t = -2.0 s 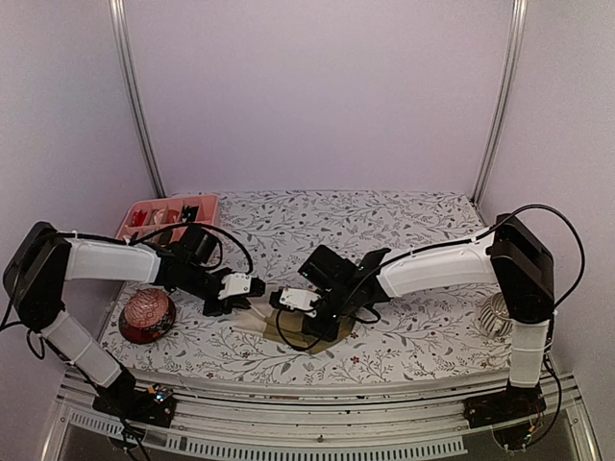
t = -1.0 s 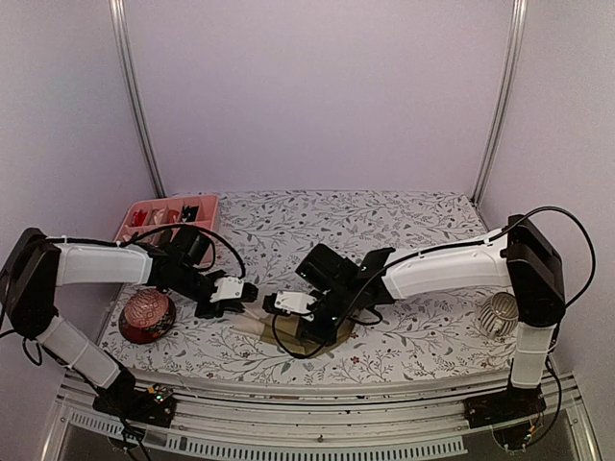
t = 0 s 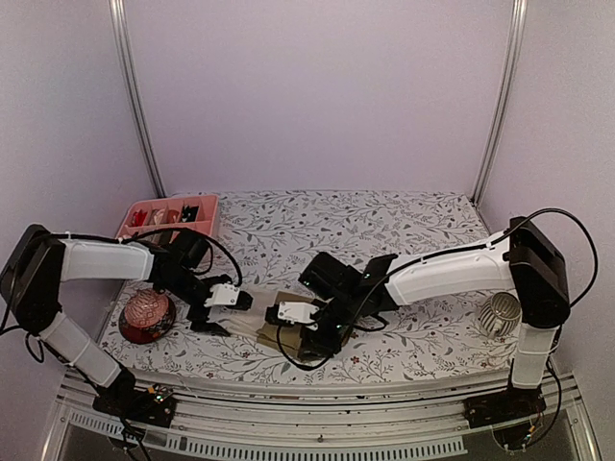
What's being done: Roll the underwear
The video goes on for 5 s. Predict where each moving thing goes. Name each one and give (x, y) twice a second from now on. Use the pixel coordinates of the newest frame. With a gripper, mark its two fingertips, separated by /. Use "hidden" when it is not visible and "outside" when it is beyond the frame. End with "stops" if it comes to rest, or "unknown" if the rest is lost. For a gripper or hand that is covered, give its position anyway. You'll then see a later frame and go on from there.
robot's left gripper: (238, 301)/(228, 334) (238, 297)/(228, 333) (240, 309)/(230, 345) (243, 309)/(237, 333) (241, 328)/(241, 328) (236, 334)/(236, 334) (240, 317)/(240, 317) (245, 306)/(245, 306) (250, 301)/(250, 301) (251, 291)/(250, 303) (247, 262)/(249, 297)
robot's right gripper: (299, 357)/(302, 338) (315, 347)/(322, 323) (295, 368)/(300, 338) (293, 359)/(295, 345) (298, 352)/(298, 351) (297, 354)/(297, 353) (302, 333)/(302, 332) (307, 323)/(308, 323) (313, 317)/(313, 317) (316, 323)/(320, 314) (318, 321)/(330, 297)

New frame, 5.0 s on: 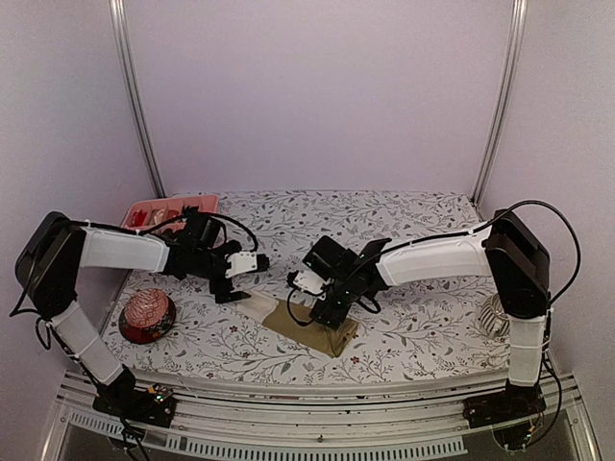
tan underwear with white waistband: (302, 324) (302, 324) (302, 324) (302, 323) (304, 319) (301, 309) (297, 302) (294, 303) stops
robot's left gripper: (246, 260)/(248, 296) (246, 257)/(250, 271) (251, 277)/(252, 280) (257, 297)/(257, 297) (260, 289)/(260, 291) (278, 240)/(285, 266) (268, 222)/(280, 257) (255, 269)/(261, 308) (272, 317)/(264, 356) (291, 318)/(287, 350) (293, 342)/(292, 346)
robot's right gripper: (318, 320)/(331, 296) (314, 308)/(318, 300) (314, 319)/(316, 314) (314, 319)/(317, 315) (315, 322)/(319, 314) (322, 325)/(333, 302) (339, 325)/(348, 303) (320, 344)/(325, 322) (322, 348)/(325, 330) (335, 316)/(344, 296) (338, 309)/(345, 293)

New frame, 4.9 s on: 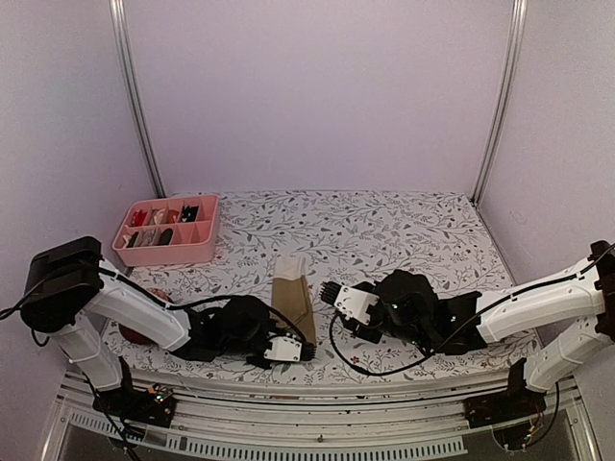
tan underwear with white waistband: (292, 303) (291, 299) (290, 296) (289, 295) stops
robot's left gripper: (293, 338)/(292, 347) (292, 336)/(292, 336) (289, 325)/(289, 325) (285, 322)/(285, 322) (286, 319)/(286, 320) (286, 319)/(286, 319) (286, 319)/(286, 320) (286, 319)/(286, 320) (279, 301)/(280, 318) (242, 283)/(245, 320) (252, 296)/(250, 336)
robot's right gripper: (337, 310)/(345, 291) (336, 324)/(340, 310) (324, 347)/(326, 322) (299, 340)/(301, 319) (297, 340)/(297, 321) (296, 336)/(295, 321) (297, 329)/(296, 316) (297, 324)/(297, 313) (296, 320)/(296, 319) (297, 323)/(297, 323) (290, 328)/(290, 326)

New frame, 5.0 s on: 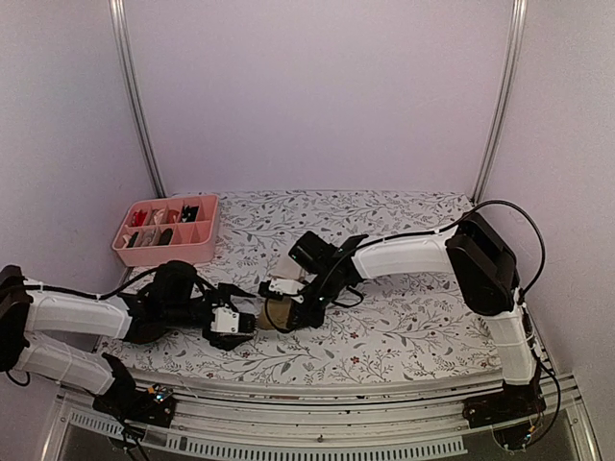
tan underwear with white waistband: (285, 293) (287, 293) (287, 293) (296, 290) (301, 294) (310, 306) (310, 304) stops
robot's left gripper: (254, 298)/(251, 337) (270, 311)/(266, 339) (277, 320)/(275, 333) (288, 321)/(288, 322) (301, 334)/(301, 335) (313, 342)/(313, 343) (304, 339)/(304, 339) (303, 332)/(303, 332) stops
robot's right gripper: (290, 328)/(290, 326) (294, 326)/(294, 325) (294, 325)/(295, 325) (304, 324)/(304, 323) (326, 334)/(335, 318) (365, 307)/(380, 285) (340, 342)/(352, 308) (318, 360)/(317, 339) (319, 341)/(318, 327) stops

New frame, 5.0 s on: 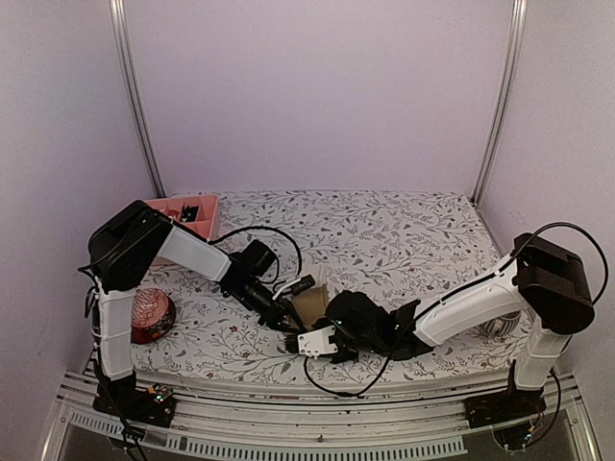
tan underwear with white waistband: (307, 302) (307, 302) (308, 300) (320, 298) (324, 297) (328, 297) (330, 298) (331, 298) (332, 298) stops
robot's left gripper: (303, 331)/(303, 331) (303, 331)/(303, 331) (303, 331)/(303, 332) (305, 310)/(305, 326) (282, 275)/(283, 307) (296, 307)/(291, 345) (311, 318)/(308, 342) (317, 319)/(315, 334) (321, 328)/(321, 330) (323, 334)/(323, 335) (328, 328)/(328, 329)
robot's right gripper: (316, 339)/(314, 326) (320, 339)/(318, 324) (316, 330)/(316, 326) (318, 328)/(319, 326) (322, 328)/(322, 327) (331, 329)/(332, 327) (330, 330)/(331, 329) (331, 329)/(331, 328) (332, 331)/(334, 325) (353, 317)/(368, 290) (349, 334)/(365, 293)

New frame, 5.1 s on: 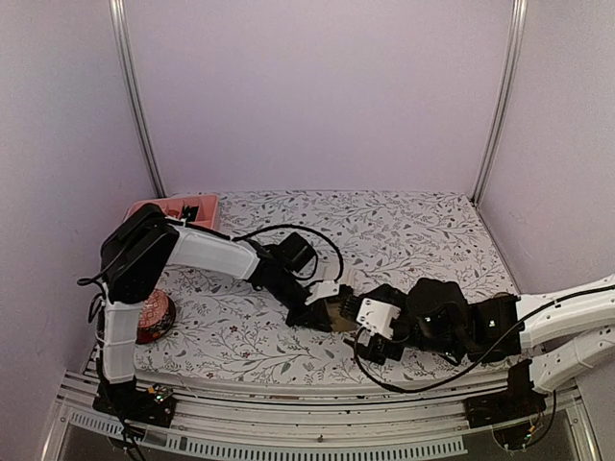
tan underwear with white waistband: (337, 299) (337, 298) (337, 298) (334, 298) (331, 298) (329, 299) (328, 310) (328, 313) (328, 315) (327, 314) (325, 308)
robot's left gripper: (328, 328)/(328, 329) (327, 327)/(327, 328) (326, 328)/(326, 329) (325, 328)/(325, 329) (306, 310)/(303, 334) (286, 297)/(285, 332) (300, 316)/(298, 353) (312, 340)/(308, 362) (315, 338)/(313, 346) (317, 345)/(317, 345) (316, 335)/(316, 336)
robot's right gripper: (345, 341)/(359, 299) (334, 352)/(335, 329) (341, 335)/(341, 319) (340, 327)/(341, 325) (334, 330)/(334, 328) (334, 329)/(334, 327) (330, 343)/(330, 342) (331, 345)/(331, 344) (331, 345)/(331, 344) (335, 341)/(340, 327) (355, 330)/(371, 300)

